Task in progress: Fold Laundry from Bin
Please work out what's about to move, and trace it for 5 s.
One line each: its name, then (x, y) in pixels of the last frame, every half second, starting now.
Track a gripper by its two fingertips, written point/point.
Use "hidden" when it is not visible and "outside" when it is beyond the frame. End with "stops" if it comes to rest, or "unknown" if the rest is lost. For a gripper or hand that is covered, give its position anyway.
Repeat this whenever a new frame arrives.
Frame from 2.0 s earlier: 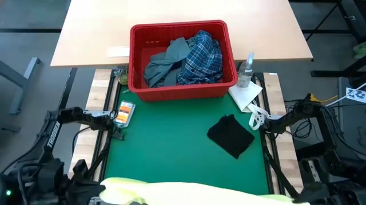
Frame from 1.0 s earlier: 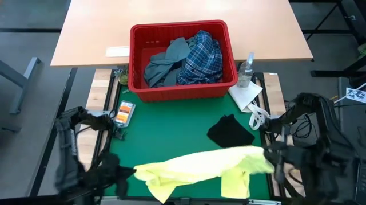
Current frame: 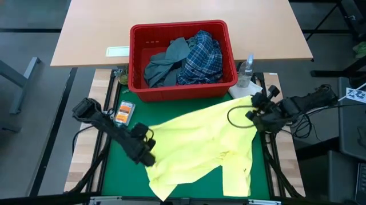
left gripper: (143, 133)/(145, 135) (145, 126)/(147, 128) (146, 127)/(148, 129) (145, 133)/(147, 136) stops
right gripper: (253, 113)/(253, 116) (255, 114)/(255, 117) (255, 117)/(255, 119) (254, 120)/(254, 122) (254, 119)/(254, 123) (254, 116)/(254, 124) (249, 115)/(250, 127) (235, 124)/(239, 136) (229, 133)/(234, 145) (230, 135)/(235, 146) (231, 137)/(235, 145)

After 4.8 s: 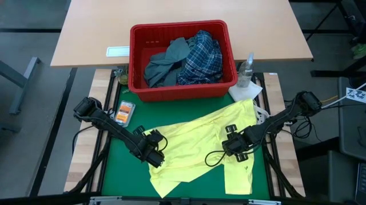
neon yellow T-shirt: (205, 147) (205, 147) (205, 147) (205, 147) (208, 151) (208, 153) (208, 153) (207, 153) (207, 152) (200, 152) (193, 151)
left gripper: (145, 136)/(147, 138) (145, 136)/(147, 138) (145, 136)/(147, 138) (144, 136)/(146, 138) (141, 139)/(143, 141) (146, 144)/(148, 146) (147, 146)/(149, 149) (143, 145)/(145, 147) (143, 141)/(145, 143) (138, 136)/(140, 138) (133, 134)/(135, 137)
right gripper: (230, 136)/(236, 147) (232, 137)/(235, 143) (233, 139)/(235, 142) (239, 137)/(240, 139) (249, 142)/(251, 144) (253, 145)/(255, 147) (253, 145)/(255, 147) (253, 145)/(255, 147) (247, 144)/(249, 146) (238, 139)/(240, 141) (230, 133)/(232, 135)

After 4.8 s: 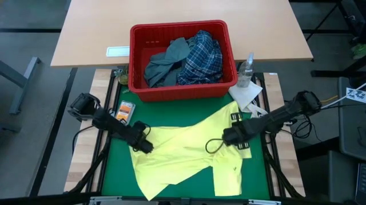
left gripper: (133, 133)/(134, 136) (134, 136)/(135, 138) (134, 140)/(135, 142) (133, 143)/(135, 145) (134, 144)/(136, 146) (134, 144)/(136, 146) (135, 143)/(137, 145) (135, 143)/(137, 146) (133, 144)/(135, 147) stops
right gripper: (232, 134)/(233, 137) (228, 131)/(229, 133) (226, 130)/(227, 132) (227, 131)/(228, 133) stops

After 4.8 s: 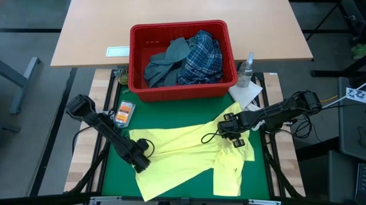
left gripper: (132, 145)/(134, 147) (132, 145)/(134, 147) (134, 141)/(136, 143) (133, 136)/(135, 138) (133, 131)/(135, 133) (133, 126)/(135, 128) (134, 124)/(135, 127) (135, 123)/(137, 125) (137, 123)/(138, 125) stops
right gripper: (229, 132)/(230, 134) (229, 132)/(230, 134) (229, 132)/(230, 134) (229, 132)/(230, 134) (230, 133)/(231, 135) (231, 130)/(232, 133) (233, 127)/(234, 130) (235, 124)/(235, 127) (236, 122)/(236, 124) stops

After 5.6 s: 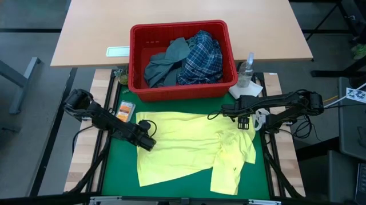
left gripper: (137, 126)/(138, 128) (137, 126)/(138, 128) (134, 128)/(136, 130) (137, 126)/(134, 133) (141, 124)/(135, 135) (143, 121)/(138, 132) (143, 117)/(141, 125) (141, 116)/(140, 119) (143, 114)/(142, 119) (148, 117)/(144, 125) (152, 120)/(147, 132)
right gripper: (236, 121)/(237, 124) (236, 121)/(237, 124) (238, 120)/(239, 125) (238, 117)/(240, 128) (237, 114)/(238, 126) (236, 114)/(236, 124) (236, 115)/(236, 120) (239, 114)/(239, 116) (241, 114)/(240, 118) (240, 123)/(241, 130) (239, 133)/(242, 143)

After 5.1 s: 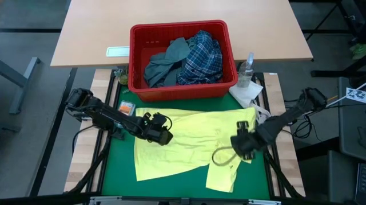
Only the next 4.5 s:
right gripper: (239, 135)/(242, 146) (236, 146)/(244, 156) (233, 149)/(242, 159) (234, 151)/(241, 158) (237, 153)/(238, 155) (237, 153)/(239, 155) (233, 141)/(235, 143) (230, 134)/(232, 136) (227, 127)/(229, 130) (224, 121)/(225, 124)

